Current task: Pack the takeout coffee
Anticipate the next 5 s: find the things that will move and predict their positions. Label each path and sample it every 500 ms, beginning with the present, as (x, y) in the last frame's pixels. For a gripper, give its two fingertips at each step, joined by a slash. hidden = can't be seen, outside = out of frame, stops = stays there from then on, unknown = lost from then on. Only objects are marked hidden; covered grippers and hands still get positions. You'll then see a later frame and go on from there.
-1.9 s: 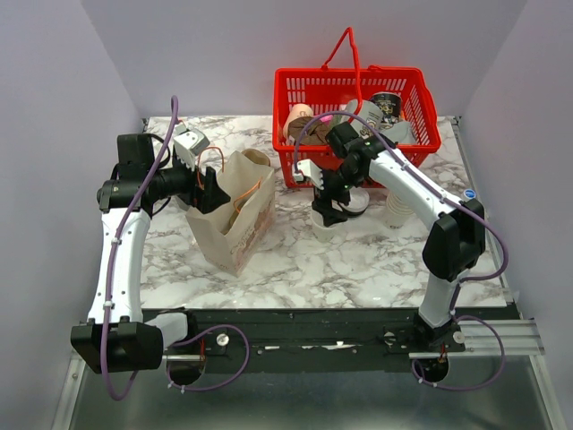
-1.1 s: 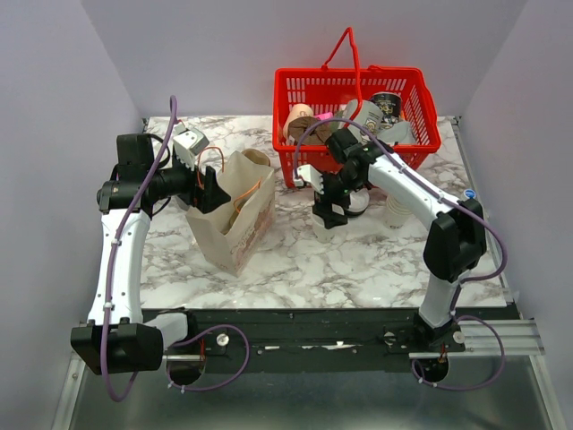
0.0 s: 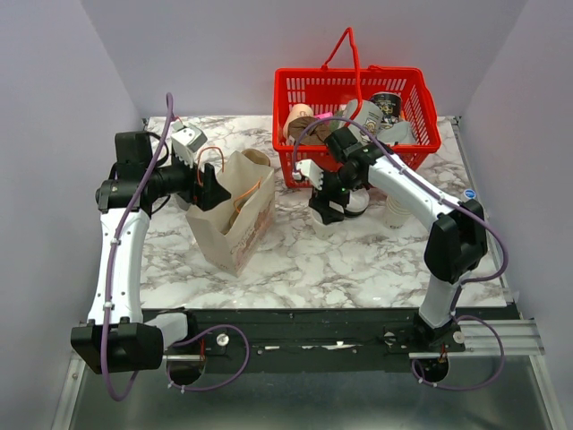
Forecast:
white lidded coffee cup: (324, 223) (326, 213) (318, 172) (309, 130) (294, 144) (298, 181) (307, 222) (312, 228) (307, 235) (297, 223) (291, 225)
paper bag with orange handles: (234, 215) (234, 215) (234, 215) (237, 216) (254, 217) (264, 211) (273, 219) (279, 230) (284, 241) (281, 235) (280, 232)
robot's left gripper: (210, 177)/(230, 193) (198, 156)/(222, 172) (184, 180)/(211, 193) (213, 189)/(213, 190) (242, 195)/(242, 195) (248, 179)/(248, 179) (260, 191)/(263, 196) (265, 193)/(271, 208) (265, 208)/(271, 228) (242, 193)/(254, 207) (244, 200)/(256, 212)
robot's right gripper: (325, 222)/(327, 199) (328, 213)/(331, 190) (326, 186)/(334, 159) (317, 122)/(332, 89) (302, 166)/(302, 128) (311, 203)/(304, 167) (322, 231)/(311, 201) (331, 238)/(316, 209) (326, 249)/(313, 219) (314, 239)/(301, 210) (309, 240)/(295, 213)

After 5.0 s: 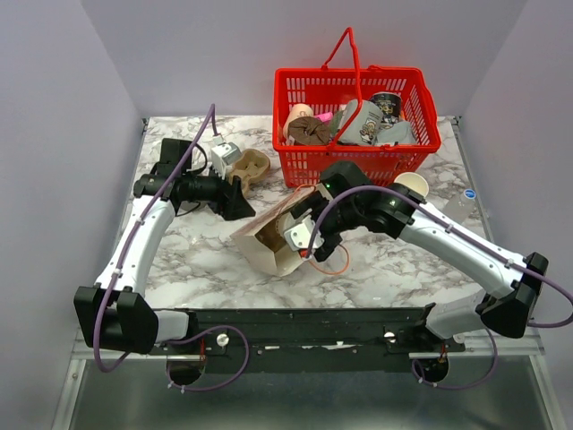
paper bag with orange handles: (280, 232) (280, 230) (278, 229) (279, 229) (279, 229) (279, 228) (279, 226) (277, 224) (276, 223) stops
robot's right gripper: (309, 240)/(295, 213) (306, 234)/(291, 208) (304, 230)/(289, 205) (302, 232)/(287, 208) (301, 232)/(286, 209) (299, 230)/(284, 207) (299, 227)/(284, 204) (294, 224)/(280, 201) (291, 222)/(276, 199) stops

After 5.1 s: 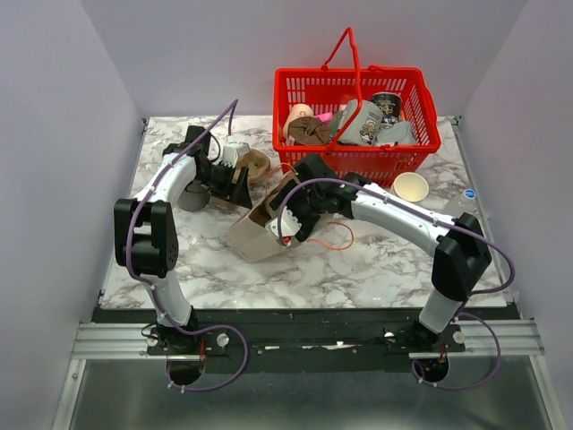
paper bag with orange handles: (272, 220) (273, 216) (275, 212) (280, 213) stops
robot's right gripper: (295, 219)/(278, 199) (289, 220)/(271, 201) (293, 217)/(277, 197) (299, 219)/(284, 192) (302, 222)/(288, 194) (300, 219)/(287, 190) (300, 219)/(287, 191) (298, 221)/(288, 204) (297, 216)/(295, 212) (296, 225)/(291, 209) (286, 229)/(286, 209)

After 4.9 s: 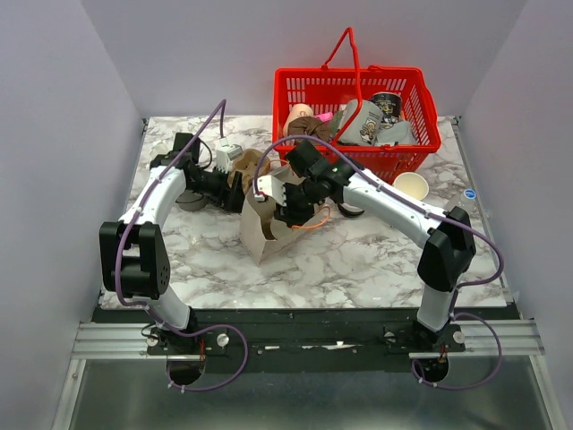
white lidded coffee cup: hidden hidden (288, 219) (294, 192) (341, 161) (359, 233) (353, 258) (338, 270) (325, 284) (321, 289) (321, 289)
paper bag with orange handles: (279, 215) (281, 215) (283, 216) (288, 215) (293, 211) stops
robot's left gripper: (240, 204)/(251, 210) (242, 212)/(253, 217) (243, 210)/(253, 216) (242, 204)/(253, 212) (241, 188)/(252, 197) (240, 178)/(252, 188) (235, 183)/(248, 194) (231, 188)/(245, 199) (231, 187)/(245, 199) (222, 177)/(240, 188) (212, 177)/(234, 186)
robot's right gripper: (288, 227)/(287, 210) (280, 227)/(285, 213) (287, 214)/(287, 214) (290, 179)/(290, 179) (336, 132)/(336, 132) (361, 224)/(361, 224) (347, 242)/(347, 242) (342, 245)/(342, 240) (351, 244)/(355, 222) (331, 281)/(330, 254) (314, 289)/(316, 272)

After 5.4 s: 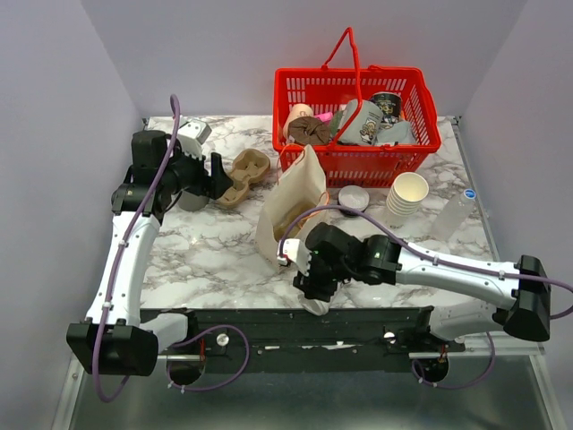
white lidded coffee cup: (321, 289) (321, 289) (321, 289) (321, 289) (321, 290) (321, 291) (315, 283) (308, 249) (312, 232) (314, 235) (315, 236)
paper bag with orange handles: (292, 211) (301, 211) (314, 208) (317, 207) stops
robot's left gripper: (209, 172)/(232, 181) (205, 173)/(229, 182) (211, 172)/(234, 181) (230, 202)/(244, 228) (250, 233)/(258, 264) (236, 229)/(246, 261) (233, 229)/(244, 262) (254, 210)/(260, 250) (297, 205)/(293, 249) (306, 218)/(299, 260) (305, 218)/(299, 260)
robot's right gripper: (306, 296)/(309, 280) (303, 301)/(307, 282) (308, 282)/(313, 257) (314, 225)/(326, 198) (354, 285)/(344, 251) (341, 300)/(321, 273) (335, 300)/(319, 281) (320, 259)/(311, 231) (327, 252)/(320, 223) stops

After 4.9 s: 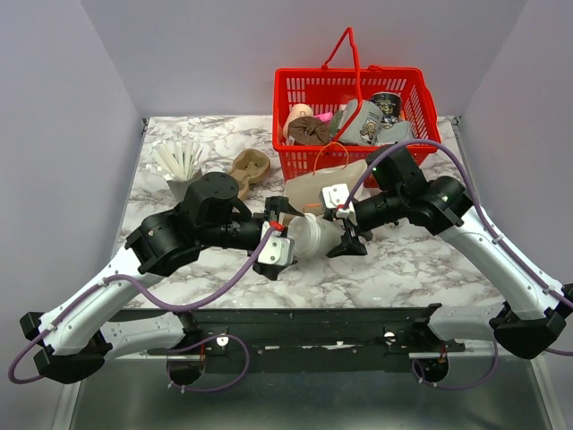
white lidded coffee cup: (315, 236) (317, 236) (317, 236) (316, 236) (307, 241) (280, 247) (246, 233) (235, 204) (254, 175) (276, 182) (285, 199)
paper bag with orange handles: (321, 208) (321, 208) (321, 208) (320, 207) (320, 208) (322, 211) (322, 212) (322, 213) (322, 214) (314, 221) (303, 230)
robot's left gripper: (305, 218)/(299, 260) (307, 216)/(301, 257) (307, 217)/(303, 256) (305, 216)/(302, 253) (293, 225)/(288, 260) (262, 237)/(257, 274) (211, 219)/(217, 257) (205, 194)/(218, 229) (229, 158)/(245, 193) (254, 168)/(264, 204) (262, 192)/(263, 229)
robot's right gripper: (327, 254)/(320, 225) (328, 253)/(321, 224) (328, 253)/(321, 224) (327, 252)/(321, 224) (340, 233)/(338, 188) (349, 146)/(359, 115) (349, 180)/(351, 153) (374, 152)/(383, 125) (354, 187)/(358, 160) (335, 183)/(335, 183) (328, 198)/(328, 198)

